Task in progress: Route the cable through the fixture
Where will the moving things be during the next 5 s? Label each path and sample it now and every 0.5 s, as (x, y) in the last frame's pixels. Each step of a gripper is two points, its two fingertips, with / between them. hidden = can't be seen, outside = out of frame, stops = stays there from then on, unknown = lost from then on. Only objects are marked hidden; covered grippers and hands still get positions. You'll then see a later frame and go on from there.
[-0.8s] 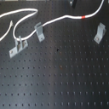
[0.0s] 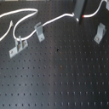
white cable with red band: (43, 25) (43, 24) (43, 24) (43, 24) (44, 23) (45, 23) (45, 22) (46, 21) stops
robot gripper: (107, 10)/(107, 8) (107, 13)/(107, 11) (107, 16)/(107, 14) (106, 19)/(107, 17) (104, 19)/(106, 17) (101, 19)/(103, 17) (98, 19)/(100, 17) (97, 19)/(99, 17) (94, 20)/(96, 18) (94, 23)/(97, 21) (95, 25)/(97, 23)

